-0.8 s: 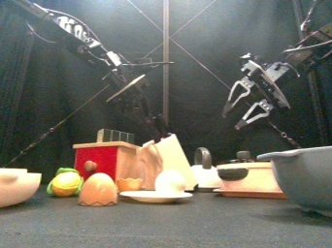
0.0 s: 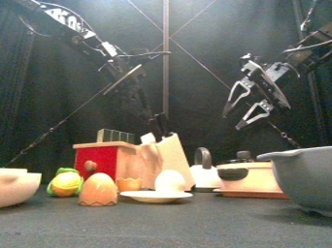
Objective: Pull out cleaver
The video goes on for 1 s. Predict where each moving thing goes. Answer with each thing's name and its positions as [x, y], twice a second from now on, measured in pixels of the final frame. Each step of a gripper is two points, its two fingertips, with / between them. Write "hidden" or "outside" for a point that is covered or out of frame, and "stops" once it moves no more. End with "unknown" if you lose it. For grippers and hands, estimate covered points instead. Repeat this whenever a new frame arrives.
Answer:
white toy cleaver with black handle: [153, 147] [145, 134] [133, 116]
left gripper: [148, 124]/[151, 121] [141, 109]/[145, 107] [127, 92]/[131, 90]

